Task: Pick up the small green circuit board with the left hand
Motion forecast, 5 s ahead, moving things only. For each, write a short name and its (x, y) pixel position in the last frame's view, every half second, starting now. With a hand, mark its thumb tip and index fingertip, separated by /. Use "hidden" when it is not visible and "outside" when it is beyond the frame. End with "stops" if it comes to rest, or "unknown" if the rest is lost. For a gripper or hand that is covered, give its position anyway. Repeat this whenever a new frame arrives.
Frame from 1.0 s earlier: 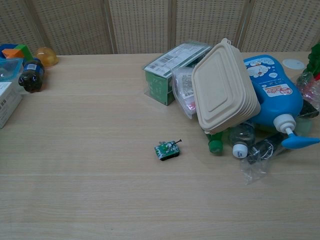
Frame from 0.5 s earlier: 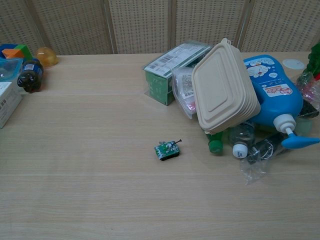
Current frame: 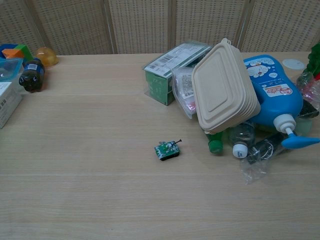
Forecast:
small green camouflage toy tank: (167, 151) (167, 151) (167, 151) (167, 151) (167, 151) (167, 151) (167, 151) (166, 151) (161, 153) (157, 153) (149, 140)
five-fingered robot hand: outside (69, 74)/(67, 65) (115, 97)/(106, 87) (130, 116)/(134, 98) (142, 133)/(151, 115) (147, 149)/(169, 123) (153, 161)/(176, 134) (155, 165)/(172, 143) (154, 166)/(166, 145) (152, 166)/(163, 146) (146, 149)/(151, 134)

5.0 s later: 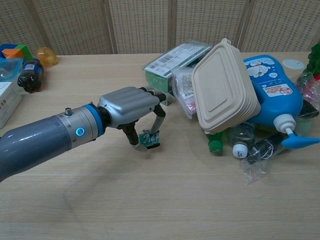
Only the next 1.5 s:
small green camouflage toy tank: (149, 140) (146, 110) (130, 38) hidden
five-fingered robot hand: (146, 149)/(151, 134) (144, 121)/(147, 103) (129, 51)/(129, 28) outside

